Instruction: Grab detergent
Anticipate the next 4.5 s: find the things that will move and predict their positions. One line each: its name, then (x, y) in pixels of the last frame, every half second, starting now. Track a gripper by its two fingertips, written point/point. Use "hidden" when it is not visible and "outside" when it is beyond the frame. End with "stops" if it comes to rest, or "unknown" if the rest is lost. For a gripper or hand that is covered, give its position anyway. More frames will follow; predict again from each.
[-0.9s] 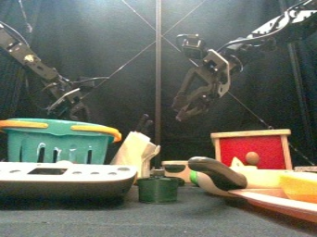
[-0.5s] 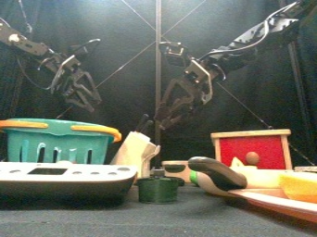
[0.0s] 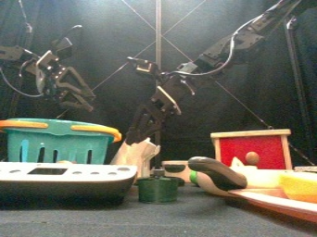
left gripper: (95, 96)/(92, 109) (70, 108)/(73, 120) (65, 102)/(68, 116) (70, 91)/(74, 105) stops
right gripper: (124, 142)/(130, 145) (107, 158)/(114, 162) (104, 171)/(118, 178) (105, 174)/(121, 181) (103, 172)/(118, 178) (103, 171)/(118, 177) (103, 170)/(117, 176) (102, 170)/(116, 177) (103, 173)/(114, 179) (105, 174)/(113, 180)

